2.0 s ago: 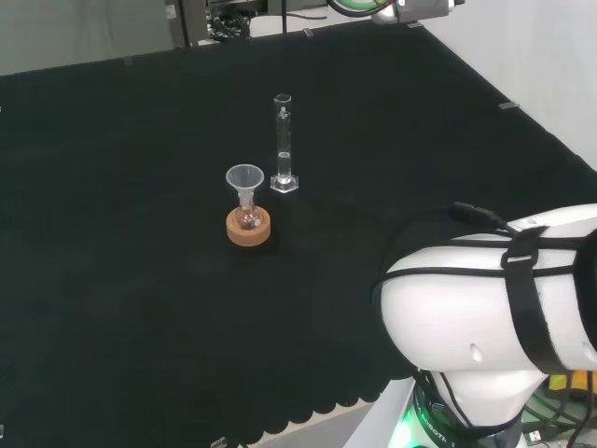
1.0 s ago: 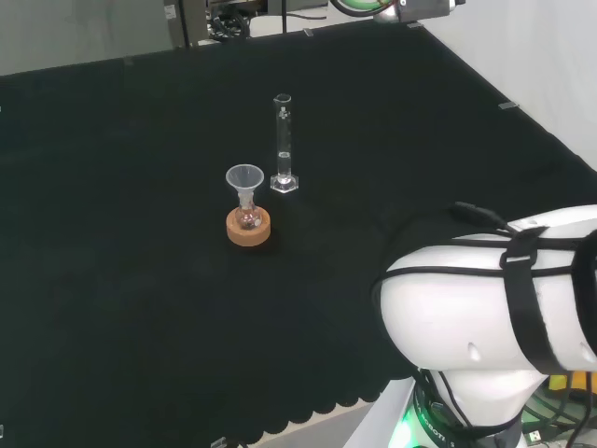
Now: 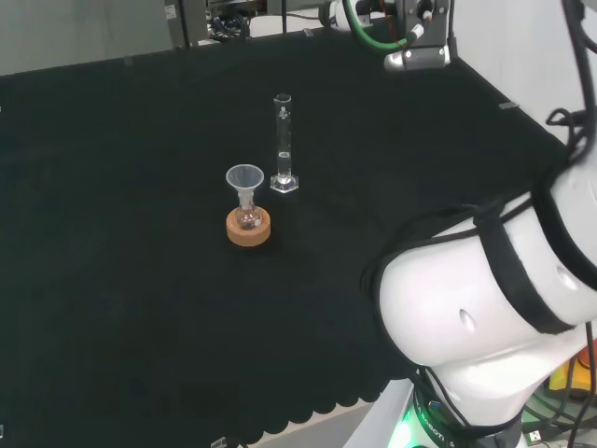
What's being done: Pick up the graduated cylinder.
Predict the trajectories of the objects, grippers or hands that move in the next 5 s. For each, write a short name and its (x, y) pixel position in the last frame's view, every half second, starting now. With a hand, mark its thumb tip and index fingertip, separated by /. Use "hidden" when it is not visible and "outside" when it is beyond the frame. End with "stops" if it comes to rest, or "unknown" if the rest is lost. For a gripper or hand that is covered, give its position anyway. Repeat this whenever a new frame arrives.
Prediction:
black and white robot hand: (322, 13)/(347, 1) (314, 57)/(327, 31) (304, 66)/(317, 35) (298, 82)/(310, 49) (297, 104)/(306, 69) (295, 125)/(302, 88) (290, 133)/(296, 95) (283, 139)/(289, 99) (279, 144)/(285, 103) (275, 147)/(280, 107) (275, 146)/(277, 110)

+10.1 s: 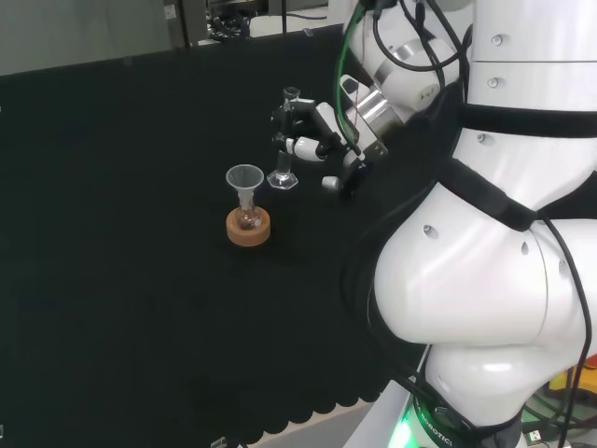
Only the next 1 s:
glass graduated cylinder: (286, 139) (288, 133) (296, 123)
black and white robot hand: (276, 139)/(274, 117) (278, 135)/(273, 115) (286, 126)/(278, 107)

